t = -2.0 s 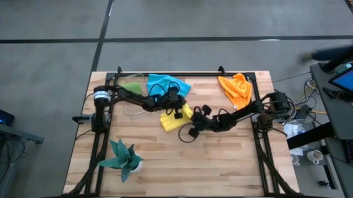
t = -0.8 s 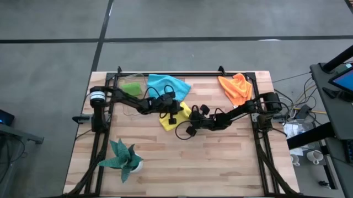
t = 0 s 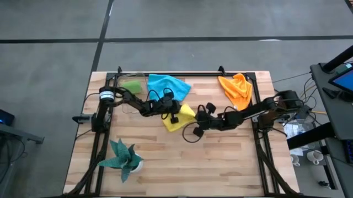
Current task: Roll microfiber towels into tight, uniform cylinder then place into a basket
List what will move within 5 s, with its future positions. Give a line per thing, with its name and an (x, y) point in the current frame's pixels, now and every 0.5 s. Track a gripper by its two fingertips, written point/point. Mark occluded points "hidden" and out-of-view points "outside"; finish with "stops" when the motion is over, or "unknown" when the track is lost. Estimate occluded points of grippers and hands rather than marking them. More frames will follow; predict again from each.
robot's left gripper: (182, 108)/(182, 108) (183, 107)/(183, 107) (183, 106)/(183, 106) (184, 110)/(184, 110) (183, 109)/(183, 109) (189, 107)/(189, 107) (187, 105)/(187, 105) (182, 106)/(182, 106) (182, 103)/(182, 103) (189, 107)/(189, 107) (188, 112)/(188, 112)
robot's right gripper: (194, 116)/(194, 116) (191, 117)/(191, 117) (194, 107)/(194, 106) (196, 106)/(196, 106) (195, 107)/(195, 107) (195, 107)/(195, 107) (193, 113)/(193, 113) (192, 115)/(192, 115) stops

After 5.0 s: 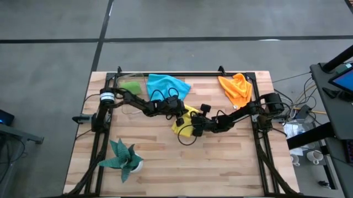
yellow microfiber towel: (185, 120) (185, 121) (185, 122) (187, 123) (190, 124) (191, 125) (192, 125) (191, 124) (188, 122) (185, 119) (184, 119)
robot's left gripper: (188, 112)/(188, 112) (188, 112)/(188, 112) (189, 112)/(189, 112) (192, 114)/(192, 114) (191, 115)/(191, 115) (194, 121)/(194, 121) (193, 137)/(193, 137) (187, 132)/(187, 132) (179, 124)/(179, 124) (177, 121)/(177, 121) (189, 115)/(189, 115)
robot's right gripper: (193, 117)/(193, 117) (199, 117)/(200, 112) (198, 111)/(199, 110) (192, 118)/(192, 118) (198, 119)/(198, 119) stops

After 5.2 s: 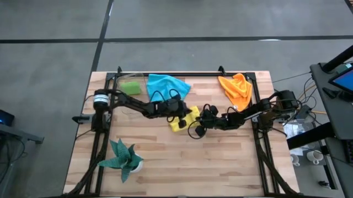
robot's left gripper: (192, 111)/(192, 111) (193, 116)/(193, 116) (191, 117)/(191, 117) (190, 117)/(190, 117) (190, 117)/(190, 117) (190, 117)/(190, 117) (190, 117)/(190, 117) (191, 116)/(191, 116) (186, 117)/(186, 117) (186, 123)/(186, 123) (187, 123)/(187, 123)
robot's right gripper: (196, 118)/(196, 118) (196, 119)/(196, 119) (199, 117)/(199, 117) (201, 126)/(205, 120) (198, 126)/(201, 121) (199, 124)/(202, 120) (199, 120)/(201, 118) (199, 119)/(199, 119) (199, 117)/(199, 117) (198, 116)/(198, 116) (196, 121)/(196, 121)

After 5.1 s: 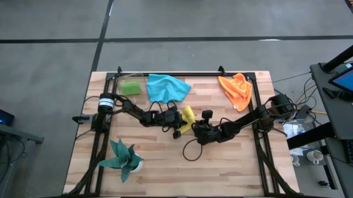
robot's left gripper: (187, 123)/(187, 123) (188, 123)/(188, 123) (187, 123)/(187, 123) (185, 123)/(185, 123) (185, 125)/(185, 125) (185, 130)/(185, 130) (177, 133)/(177, 133) (178, 126)/(178, 126) (177, 131)/(177, 131) (179, 125)/(179, 125) (183, 123)/(183, 123)
robot's right gripper: (195, 121)/(195, 121) (191, 123)/(191, 123) (188, 122)/(188, 122) (188, 123)/(188, 123) (188, 122)/(188, 122) (187, 122)/(187, 122) (188, 122)/(188, 122) (188, 124)/(188, 124) (186, 124)/(186, 124) (185, 127)/(185, 127) (186, 127)/(186, 127)

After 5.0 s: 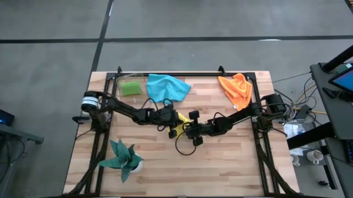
robot's left gripper: (183, 123)/(183, 123) (181, 124)/(181, 124) (179, 124)/(179, 124) (178, 124)/(178, 124) (178, 124)/(178, 124) (178, 124)/(178, 124) (178, 116)/(178, 116) (183, 124)/(183, 124) (179, 119)/(179, 119) (176, 110)/(176, 110) (186, 120)/(186, 120)
robot's right gripper: (186, 127)/(186, 127) (186, 127)/(186, 127) (186, 128)/(186, 128) (192, 132)/(192, 127) (185, 121)/(185, 121) (180, 130)/(180, 130) stops

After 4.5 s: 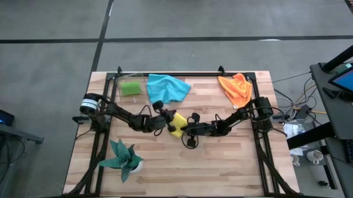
robot's left gripper: (176, 110)/(176, 110) (186, 120)/(186, 120) (179, 113)/(179, 113) (178, 112)/(178, 112) (181, 123)/(181, 123) stops
robot's right gripper: (181, 130)/(181, 130) (181, 130)/(181, 130) (181, 130)/(181, 130) (181, 130)/(181, 130) (181, 130)/(181, 130) (184, 126)/(184, 126) (185, 123)/(185, 123) (193, 131)/(193, 131) (195, 130)/(195, 130) (192, 127)/(194, 122) (190, 128)/(192, 124)

